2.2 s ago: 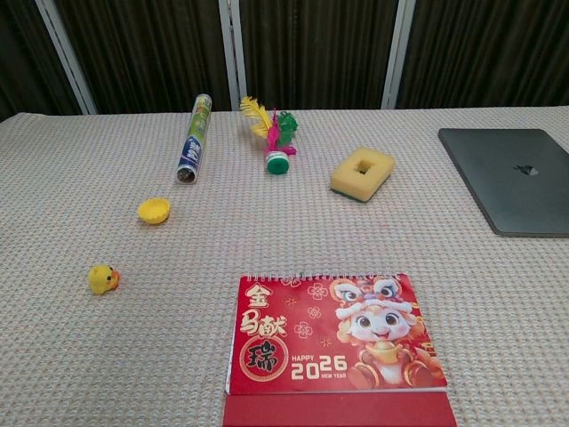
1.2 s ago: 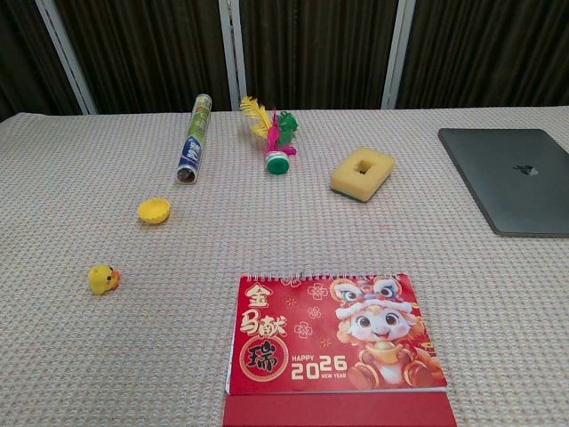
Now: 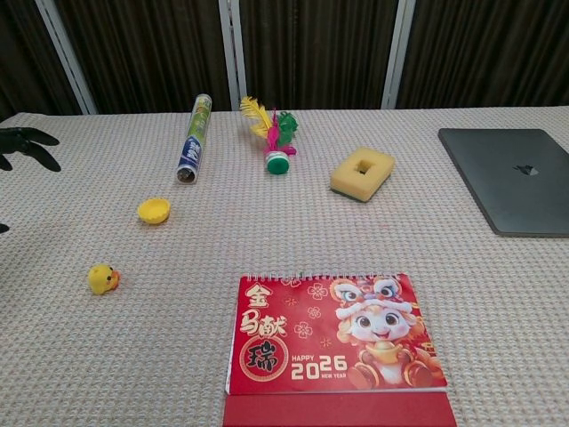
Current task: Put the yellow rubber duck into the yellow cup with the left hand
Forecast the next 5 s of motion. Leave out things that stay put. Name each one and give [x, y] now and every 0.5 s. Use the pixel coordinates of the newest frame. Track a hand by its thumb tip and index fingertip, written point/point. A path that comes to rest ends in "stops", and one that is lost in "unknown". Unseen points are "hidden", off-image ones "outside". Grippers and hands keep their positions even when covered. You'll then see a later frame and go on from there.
yellow rubber duck: [103, 279] [103, 279] [103, 279] [103, 279] [103, 279] [103, 279] [103, 279] [98, 283] [94, 287] stops
left robot hand: [9, 229]/[60, 170] [57, 256]/[101, 206] [83, 275]/[120, 234] [109, 287]/[140, 250] [103, 290]/[125, 263] [107, 289]/[125, 267] [96, 287]/[113, 266] [91, 291]/[108, 270] [89, 295]/[105, 274] [84, 295]/[100, 275] [85, 291]/[99, 274]

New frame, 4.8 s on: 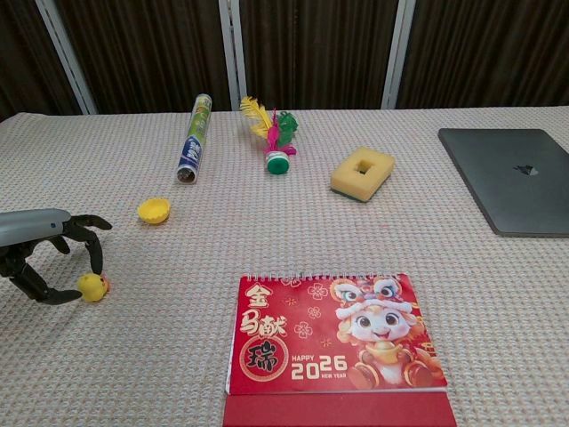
yellow rubber duck: [92, 287] [92, 286] [90, 277] [85, 245] [66, 225] [83, 215] [91, 198] [114, 188] [127, 195] [134, 200] [138, 203]
left robot hand: [82, 294]/[97, 274] [85, 288]/[98, 273] [84, 279]/[96, 264] [79, 248]/[90, 232] [60, 228]/[71, 213] [78, 218]/[87, 203] [86, 200]/[94, 187] [110, 190]/[117, 178] [123, 197]/[131, 184] [130, 202]/[136, 189] [134, 204]/[141, 191]

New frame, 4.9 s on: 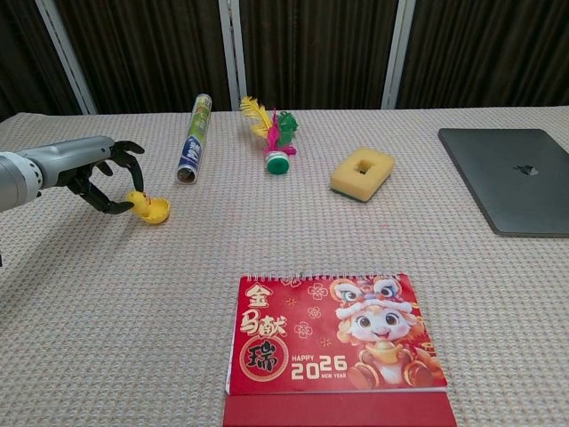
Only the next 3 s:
yellow rubber duck: [138, 203] [140, 202] [149, 203] [153, 203] [152, 205] stops
left robot hand: [133, 205]/[140, 191] [137, 204]/[143, 191] [145, 205]/[151, 192] [149, 205]/[155, 191] [146, 208]/[153, 190] [138, 213]/[151, 172] [130, 213]/[148, 143]

